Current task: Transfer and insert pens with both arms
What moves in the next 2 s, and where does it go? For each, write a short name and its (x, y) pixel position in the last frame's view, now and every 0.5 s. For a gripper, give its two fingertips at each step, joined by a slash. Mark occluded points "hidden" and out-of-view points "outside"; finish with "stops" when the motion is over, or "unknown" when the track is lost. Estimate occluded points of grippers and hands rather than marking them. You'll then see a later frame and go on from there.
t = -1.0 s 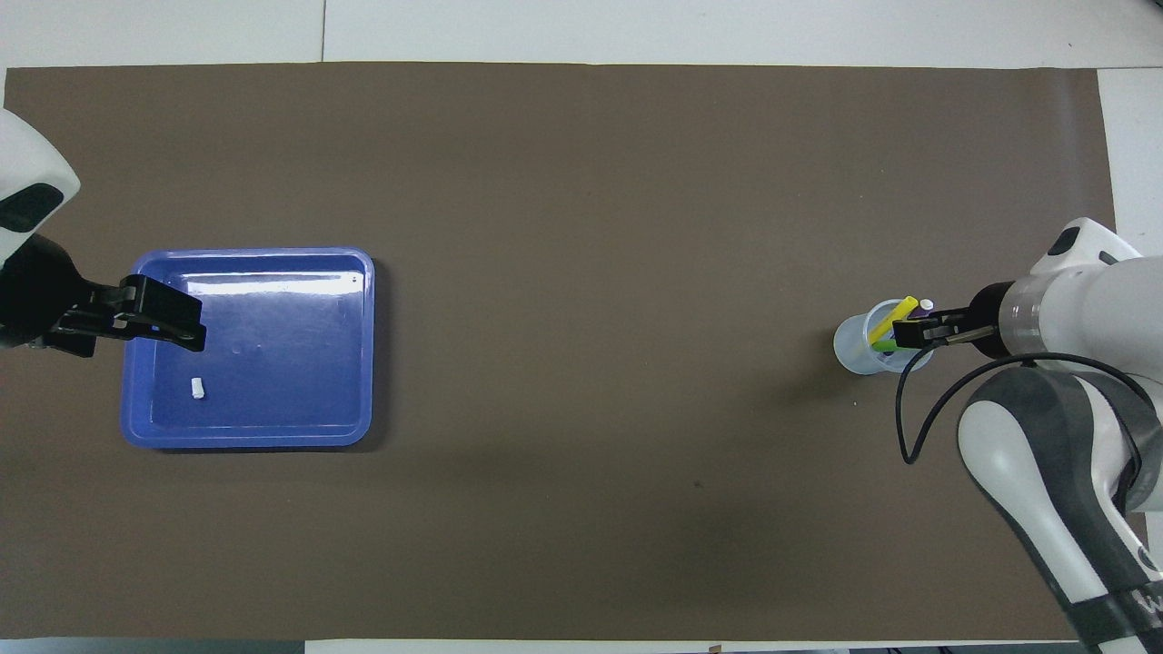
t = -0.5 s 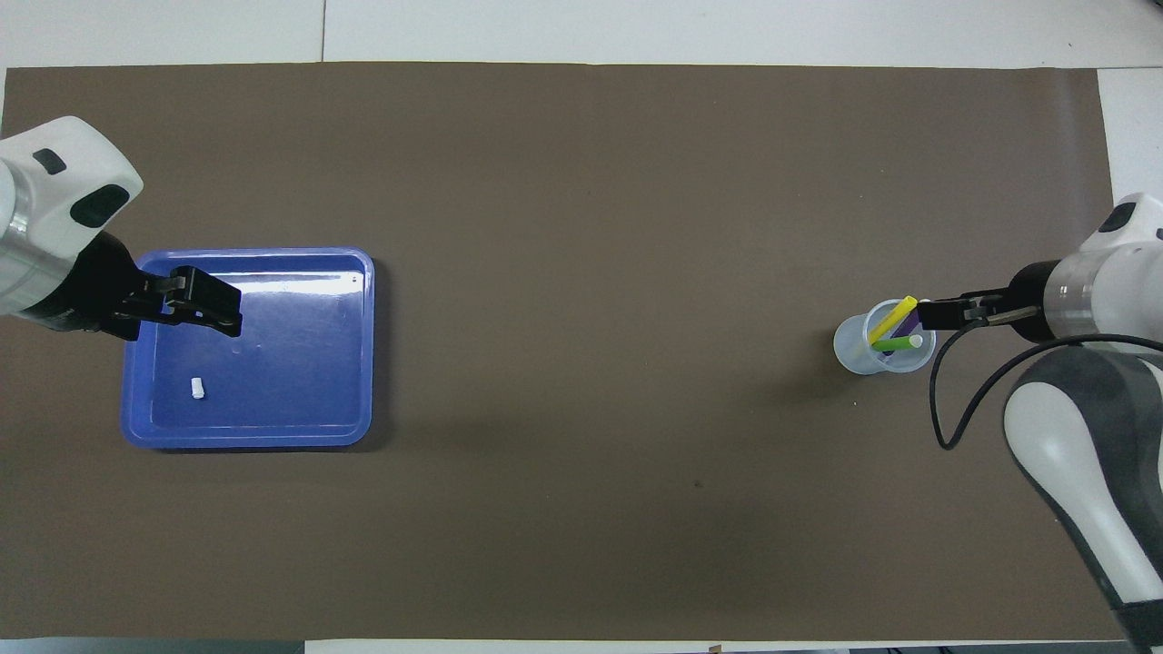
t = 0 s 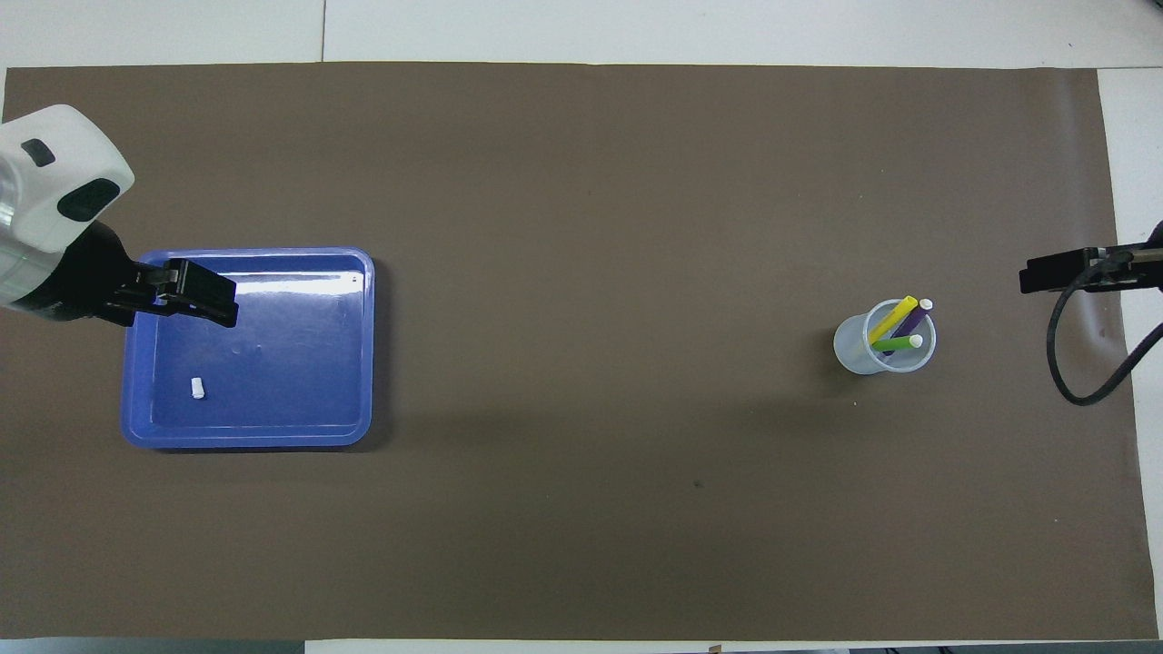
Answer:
robot's left gripper: (233, 317)/(138, 317) (208, 314)/(111, 309) stops

